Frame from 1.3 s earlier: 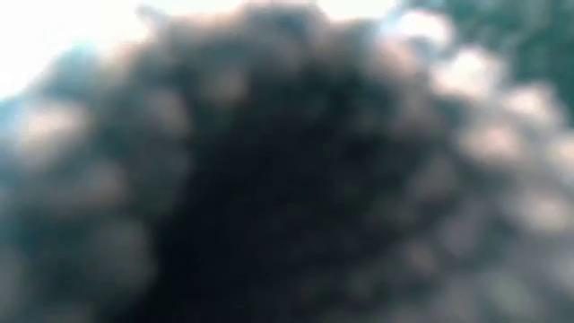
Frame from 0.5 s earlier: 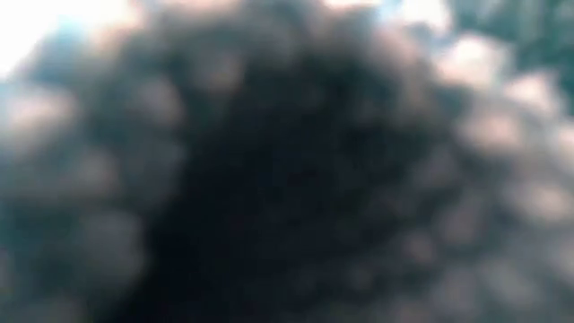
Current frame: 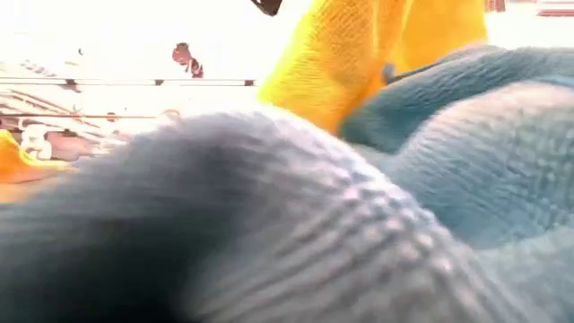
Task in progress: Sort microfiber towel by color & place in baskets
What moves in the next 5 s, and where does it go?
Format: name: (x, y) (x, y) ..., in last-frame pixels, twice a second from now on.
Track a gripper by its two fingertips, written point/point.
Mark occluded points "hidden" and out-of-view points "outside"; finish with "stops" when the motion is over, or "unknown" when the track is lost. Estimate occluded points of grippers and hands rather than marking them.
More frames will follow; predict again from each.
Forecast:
yellow microfiber towel: (377, 67) (383, 77) (389, 87) (392, 88) (378, 60) (384, 68) (388, 83) (386, 85) (390, 79) (392, 62) (382, 41)
light blue microfiber towel: (359, 211) (375, 212) (391, 214) (404, 216) stops
robot's left gripper: outside outside outside (397, 2)/(397, 1) outside (393, 10)/(393, 10) (394, 36)/(394, 36) (389, 38)/(389, 38) (392, 36)/(392, 36) (396, 2)/(396, 2) outside
robot's right gripper: outside outside outside outside (432, 23)/(426, 24) (411, 58)/(422, 53) (431, 67)/(440, 64) (438, 46)/(447, 44) (419, 32)/(436, 25) (401, 19)/(417, 18) (395, 20)/(413, 15)

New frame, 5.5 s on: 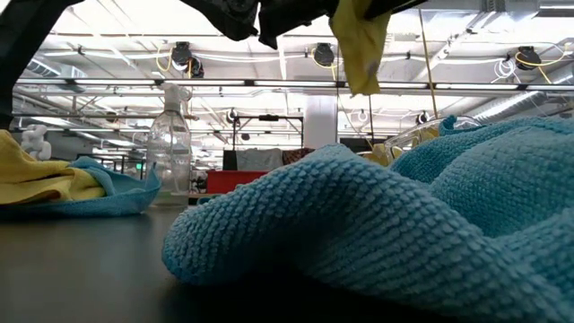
yellow microfiber towel: (361, 31) (361, 31) (379, 34) (399, 56) (404, 105) (408, 155) (410, 169) (409, 154) (416, 142) (422, 143) (425, 144)
robot's left gripper: outside outside (357, 21)/(357, 14) (329, 65)/(323, 56) (325, 52)/(306, 35) (320, 7)/outside outside outside stops
robot's right gripper: (365, 16)/(376, 16) (368, 18)/(368, 18) (388, 17)/(388, 17) (401, 59)/(401, 59) (409, 112)/(409, 112) (419, 181)/(419, 181) (419, 207)/(419, 207) (414, 172)/(415, 171) (427, 139)/(428, 141) (475, 151)/(474, 152) (497, 128)/(496, 129)

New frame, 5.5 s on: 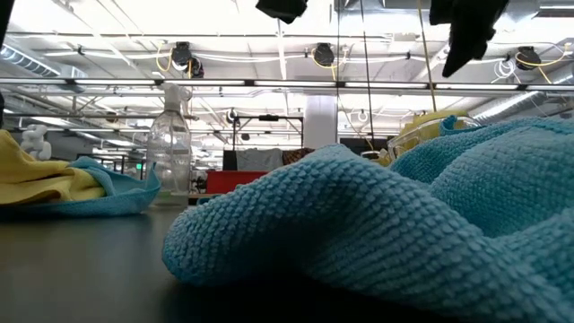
yellow microfiber towel: (427, 144) (422, 155) (418, 169) stops
teal microfiber towel: hidden hidden hidden hidden hidden hidden (262, 190) (263, 160) (265, 113) (264, 108) (251, 150)
robot's left gripper: (300, 15)/outside (287, 71)/(257, 53) (288, 105)/(268, 93) (276, 127)/(261, 121) (265, 168)/(259, 171) (256, 202)/(252, 209) (250, 201)/(250, 202) (259, 122)/(259, 122) (263, 54)/(263, 54) (273, 15)/(273, 15) (262, 84)/(262, 84)
robot's right gripper: (443, 77)/(443, 78) (420, 144)/(421, 144) (434, 191)/(434, 191) (432, 149)/(433, 150) (430, 118)/(433, 122) (423, 102)/(424, 109) (414, 85)/(414, 95) (412, 69)/(408, 82) (403, 56)/(397, 70) (395, 49)/(387, 65) (388, 45)/(378, 62)

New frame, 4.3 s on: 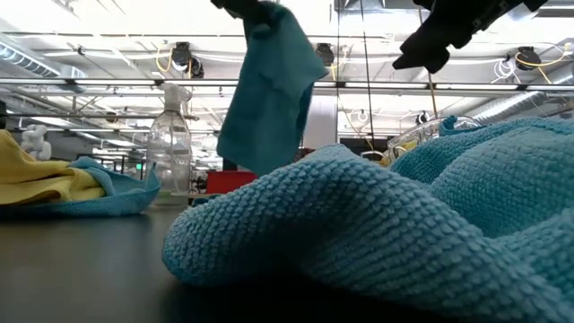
teal microfiber towel: (269, 92) (257, 133) (244, 175) (240, 190) (289, 151) (338, 112) (405, 36) (446, 63) (466, 83) (472, 94) (473, 102)
robot's left gripper: (273, 26)/(273, 26) (267, 39)/(267, 39) (253, 143)/(249, 142) (251, 187)/(226, 199) (244, 211)/(237, 213) (323, 134)/(323, 134) (398, 40)/(398, 40) (444, 51)/(444, 50) (456, 107)/(457, 106) (449, 119)/(454, 117) (450, 112)/(458, 108)
robot's right gripper: (399, 49)/(392, 65) (387, 47)/(378, 64) (388, 45)/(379, 63) (389, 44)/(379, 62) (389, 44)/(379, 62) (428, 42)/(416, 60) (487, 44)/(476, 63) (502, 55)/(491, 73) (495, 40)/(479, 63) (453, 52)/(439, 73) (438, 102)/(431, 109)

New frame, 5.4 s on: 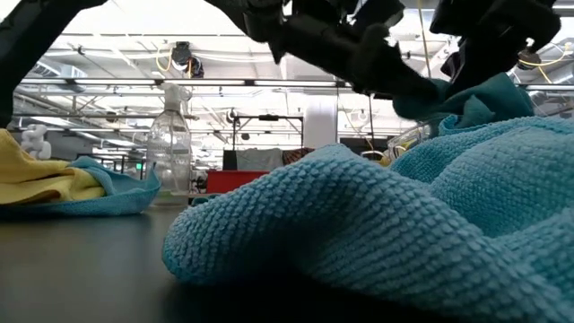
light blue microfiber towel: (404, 217) (404, 217) (404, 217) (404, 217) (404, 217) (404, 217) (404, 217) (404, 217) (406, 217) (418, 216) (424, 214)
teal microfiber towel: (471, 109) (503, 122) (517, 134) (520, 145) (518, 136) stops
robot's left gripper: (429, 98)/(434, 95) (342, 76)/(337, 71) (277, 42)/(269, 35) (213, 31)/(200, 22) (205, 16)/(188, 5) (195, 30)/(176, 19) (214, 51)/(186, 33) (297, 80)/(255, 77) (359, 122)/(308, 121) (408, 189)/(358, 210) (358, 246)/(355, 247)
robot's right gripper: (444, 110)/(442, 111) (493, 138)/(493, 138) (514, 172)/(513, 172) (526, 199)/(526, 199) (522, 150)/(519, 150) (475, 76)/(473, 89) (453, 25)/(440, 48) outside/(440, 17) outside/(459, 25) outside/(470, 28) outside/(463, 36)

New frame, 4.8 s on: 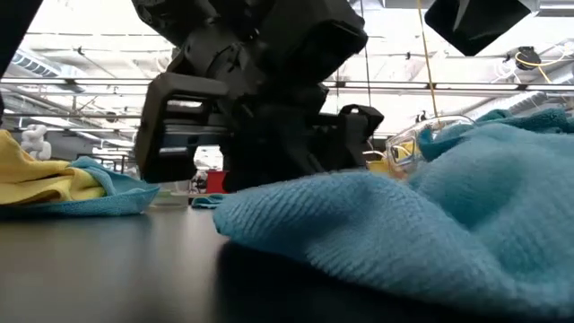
light blue microfiber towel: (429, 220) (418, 205) (399, 83) (387, 47) (359, 43) (391, 42) (423, 42) (456, 41) (500, 77) (511, 130) (516, 151)
teal microfiber towel: (518, 132) (518, 132) (518, 132) (518, 132) (518, 132) (518, 132) (518, 132) (518, 132) (518, 135) (520, 147) (522, 156)
robot's left gripper: (375, 241)/(346, 253) (355, 192)/(354, 193) (347, 42)/(347, 42) (339, 4)/(339, 4) outside outside outside (250, 62)/(235, 57) (242, 90)/(225, 87) (239, 102)/(221, 101) (245, 98)/(228, 95)
robot's right gripper: outside/(466, 38) outside/(466, 39) (425, 6)/(407, 28) outside/(367, 11) (340, 3)/(345, 19) (336, 18)/(337, 19) (365, 7)/(365, 8) (454, 37)/(454, 37) (497, 71)/(496, 71) (540, 141)/(538, 140) (571, 188)/(569, 187)

